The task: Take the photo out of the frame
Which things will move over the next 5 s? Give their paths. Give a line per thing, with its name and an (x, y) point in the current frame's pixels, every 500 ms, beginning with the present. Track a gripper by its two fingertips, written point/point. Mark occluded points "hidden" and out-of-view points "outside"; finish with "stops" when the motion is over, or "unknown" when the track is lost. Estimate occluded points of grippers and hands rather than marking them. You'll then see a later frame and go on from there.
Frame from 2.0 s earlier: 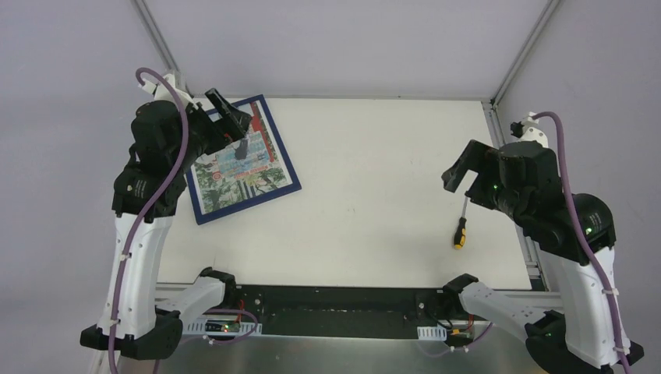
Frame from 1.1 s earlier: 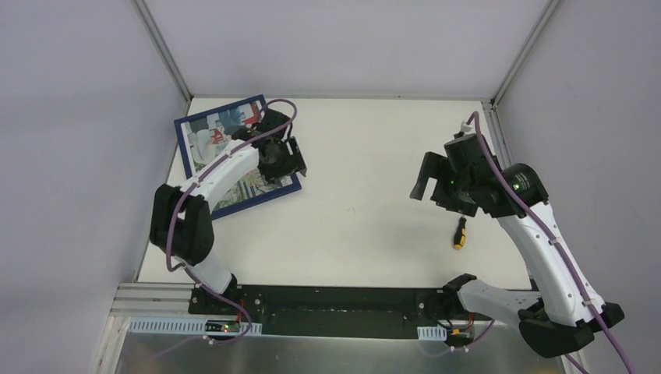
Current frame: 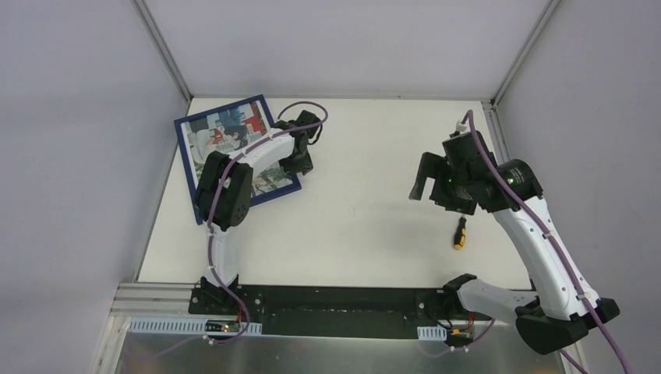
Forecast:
blue-edged wooden picture frame: (233, 156) (233, 156) (233, 156) (241, 166) (250, 176) (252, 180) (253, 181) (249, 183) (259, 186) (315, 191) (323, 184)
robot's left gripper: (289, 176)/(301, 173) (290, 179)/(299, 177) (292, 178)/(296, 177) (292, 185)/(297, 183) (304, 210)/(309, 209) (303, 214)/(308, 212) (303, 215)/(308, 214) (299, 217)/(304, 216) (304, 208)/(327, 204) (276, 180)/(302, 179) (240, 159)/(272, 160)
robot's right gripper: (412, 196)/(447, 206) (413, 195)/(447, 205) (405, 199)/(438, 209) (373, 201)/(399, 218) (340, 185)/(358, 206) (298, 180)/(312, 200) (291, 176)/(297, 189) (286, 181)/(288, 184) (294, 181)/(298, 183) (348, 177)/(354, 177) (355, 150)/(360, 143)

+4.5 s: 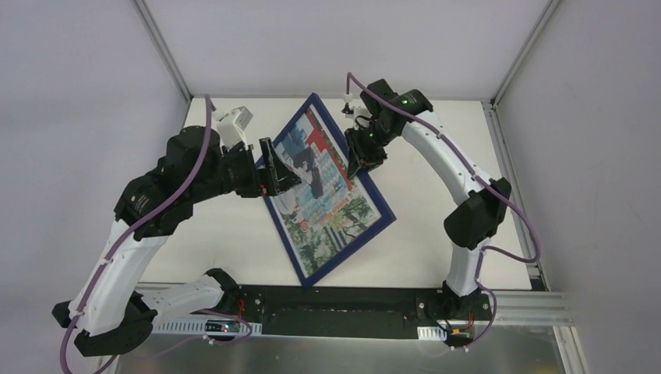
blue-edged wooden picture frame: (319, 191) (323, 184) (327, 176) (331, 169) (339, 151) (346, 141) stops
robot's left gripper: (274, 179)/(300, 178) (239, 159)/(271, 160) (220, 153)/(255, 155) (201, 163)/(236, 165) (212, 175)/(244, 177) (218, 178)/(248, 178) (222, 182)/(251, 183) (232, 199)/(260, 200) (241, 206)/(267, 209) (239, 209)/(265, 214) (253, 210)/(281, 209)
robot's right gripper: (350, 177)/(356, 176) (354, 150)/(359, 142) (342, 178)/(343, 171) (349, 198)/(350, 192) (355, 179)/(356, 173) (362, 178)/(364, 166) (366, 199)/(376, 173) (370, 201)/(402, 206) (466, 227)/(477, 258) (452, 228)/(466, 253) (438, 239)/(439, 240)

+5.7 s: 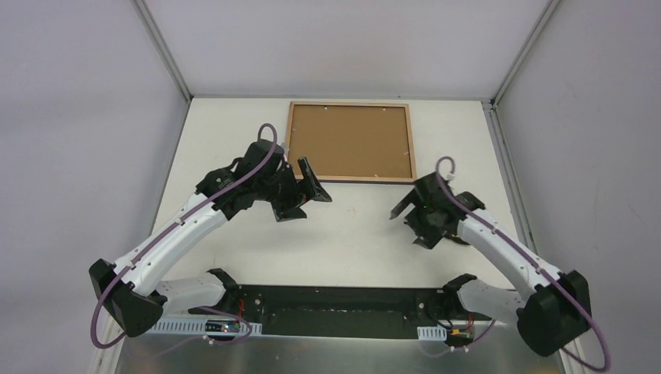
black and yellow screwdriver: (444, 233) (432, 234) (423, 234) (413, 234) (392, 228) (368, 220) (356, 221) (345, 239) (342, 246) (346, 242) (360, 233)
robot's left gripper: (306, 213)/(330, 198) (300, 215)/(322, 200) (316, 192)/(343, 192) (304, 151)/(332, 153) (335, 194)/(360, 192) (353, 223)/(371, 224) (362, 227)/(363, 227) (354, 249)/(354, 250) (354, 254)/(354, 255) (353, 255)/(353, 256) (331, 215)/(345, 219)
robot's right gripper: (393, 218)/(415, 241) (440, 224)/(446, 254) (449, 232)/(451, 246) (431, 228)/(435, 234) (376, 211)/(380, 216) (366, 204)/(369, 209) (362, 200)/(381, 220) (366, 225)/(377, 231) (362, 235)/(365, 240) (360, 242)/(361, 244) (364, 231)/(370, 234)

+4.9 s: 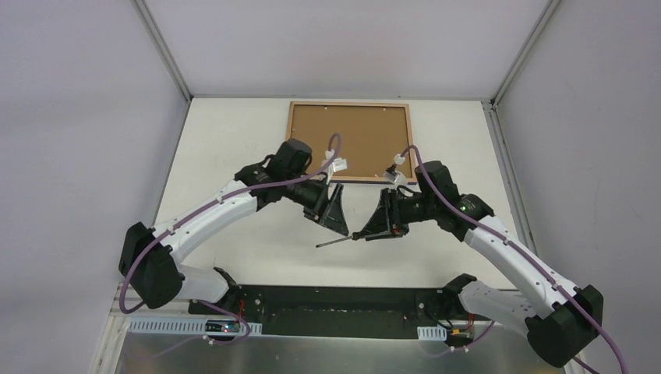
blue-edged wooden picture frame: (349, 143) (349, 143) (349, 143) (349, 143) (349, 143) (349, 143) (348, 140) (344, 138) (341, 143) (340, 155) (342, 161)
black and yellow screwdriver: (350, 238) (429, 200) (432, 182) (434, 172) (434, 161) (432, 155) (427, 150) (422, 145) (416, 152) (414, 166) (416, 172)
robot's left gripper: (340, 227)/(350, 231) (282, 194)/(307, 183) (274, 175)/(294, 165) (274, 168)/(290, 162) (282, 170)/(294, 166) (284, 171)/(288, 170) (284, 172)/(288, 171) (285, 174)/(289, 173) (283, 180)/(287, 179) (277, 199)/(282, 197) (272, 175)/(283, 171)
robot's right gripper: (360, 235)/(365, 237) (412, 200)/(420, 204) (416, 179)/(424, 183) (416, 173)/(424, 177) (416, 163)/(424, 166) (415, 159)/(424, 161) (412, 154)/(420, 157) (405, 152)/(413, 154) (404, 155)/(412, 158) (408, 179)/(416, 182) (410, 186)/(418, 188)

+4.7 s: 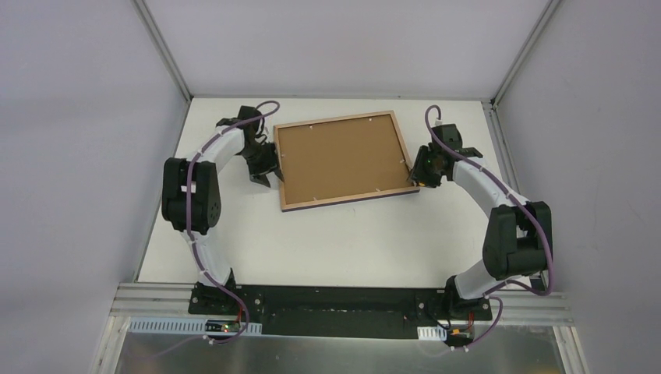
blue-edged wooden picture frame: (342, 160) (343, 161) (338, 157) (333, 153) (328, 150) (328, 161) (329, 170) stops
black and yellow screwdriver: (416, 169) (416, 174) (411, 166) (406, 157) (400, 152) (404, 169) (409, 187) (406, 191) (405, 191) (405, 188) (403, 183)
robot's left gripper: (270, 185)/(283, 180) (277, 180)/(287, 176) (280, 180)/(282, 179) (276, 181)/(279, 181) (273, 182)/(277, 181) (267, 188)/(271, 187) (261, 191)/(275, 190) (261, 181)/(277, 176) (265, 177)/(270, 175) stops
robot's right gripper: (410, 180)/(417, 183) (410, 187)/(418, 189) (412, 194)/(420, 196) (400, 178)/(408, 180) (388, 165)/(395, 167) (401, 188)/(409, 190) (403, 193)/(410, 196) (399, 204)/(406, 206) (399, 197)/(406, 200) (398, 196)/(405, 199) (395, 186)/(402, 189)

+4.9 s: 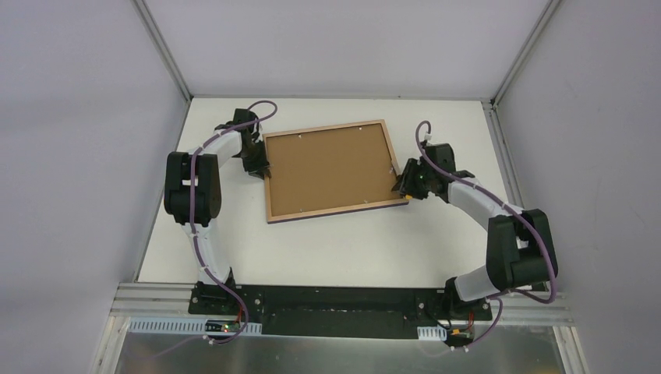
blue-edged wooden picture frame: (329, 170) (329, 170) (322, 169) (336, 186) (337, 186) (337, 186) (339, 190) (342, 194) (345, 196) (350, 197) (351, 197)
black and yellow screwdriver: (402, 183) (414, 185) (417, 199) (415, 201) (413, 203) (410, 205) (409, 201) (408, 198) stops
robot's left gripper: (264, 177)/(268, 176) (263, 179)/(266, 178) (269, 202)/(271, 199) (302, 244)/(315, 226) (289, 202)/(315, 192) (258, 196)/(282, 193) (272, 205)/(280, 203) (276, 228)/(291, 221) (280, 221)/(291, 216) (290, 227)/(297, 224) (292, 227)/(297, 225)
robot's right gripper: (393, 189)/(400, 192) (405, 194)/(412, 197) (409, 210)/(416, 213) (406, 211)/(413, 215) (402, 212)/(409, 215) (402, 216)/(409, 219) (400, 214)/(408, 217) (400, 211)/(407, 214) (397, 205)/(405, 208) stops

